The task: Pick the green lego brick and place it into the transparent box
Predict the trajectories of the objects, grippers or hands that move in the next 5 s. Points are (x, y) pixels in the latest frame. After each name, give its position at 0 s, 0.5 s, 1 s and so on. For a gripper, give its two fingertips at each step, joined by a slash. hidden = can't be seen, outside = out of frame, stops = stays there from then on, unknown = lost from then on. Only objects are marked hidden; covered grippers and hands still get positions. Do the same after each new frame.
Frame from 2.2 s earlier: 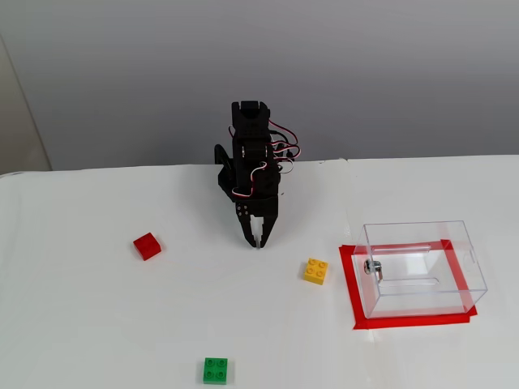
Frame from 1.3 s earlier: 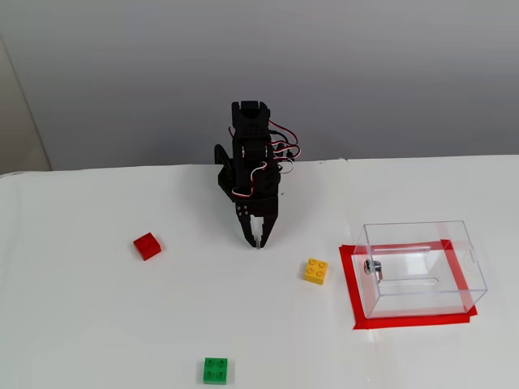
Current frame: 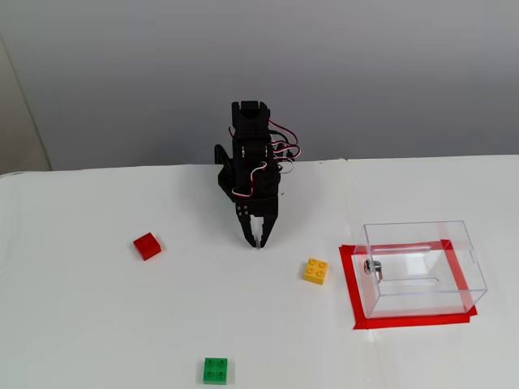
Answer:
black robot gripper: (255, 247)/(262, 247) (255, 247)/(262, 247) (255, 247)/(262, 247) (255, 246)/(262, 246) (256, 244)/(263, 245) (248, 268)/(257, 269) (234, 308)/(243, 310) (226, 333)/(238, 335) (198, 347)/(237, 353) (180, 356)/(235, 366) (184, 364)/(234, 372)

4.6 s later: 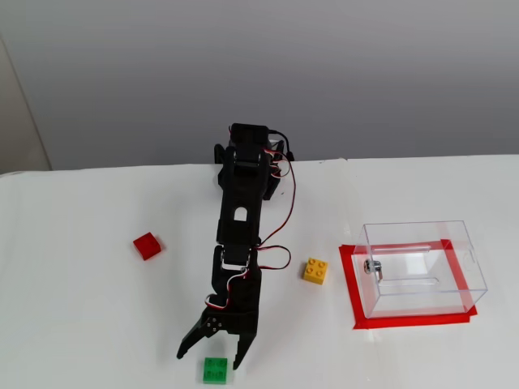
green lego brick: (215, 371) (215, 371) (215, 371) (220, 371) (209, 344) (223, 302) (261, 269) (325, 245) (376, 225) (402, 240) (416, 249)
black robot gripper: (178, 358)/(234, 370) (186, 365)/(234, 373) (193, 372)/(234, 377) (205, 375)/(232, 377) (194, 348)/(222, 351) (207, 306)/(236, 309) (246, 276)/(274, 274) (313, 257)/(337, 245) (367, 240)/(383, 221) (394, 254)/(407, 234) (408, 264)/(420, 244)

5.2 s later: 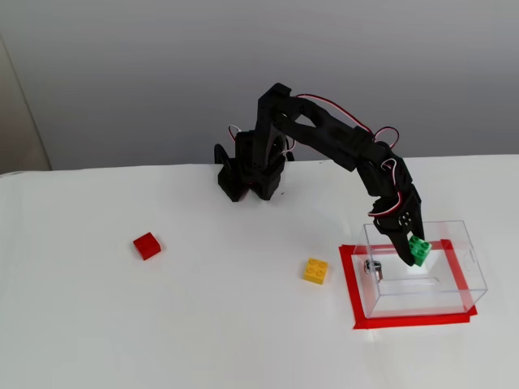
green lego brick: (418, 250) (413, 288) stops
black robot gripper: (411, 265)/(423, 246) (401, 276)/(423, 246) (416, 255)/(422, 247) (389, 242)/(394, 239) (322, 241)/(328, 240) (273, 243)/(279, 244) (259, 249)/(264, 250) (259, 256)/(264, 257) (259, 263)/(264, 263) (259, 256)/(264, 257) (259, 251)/(264, 251)

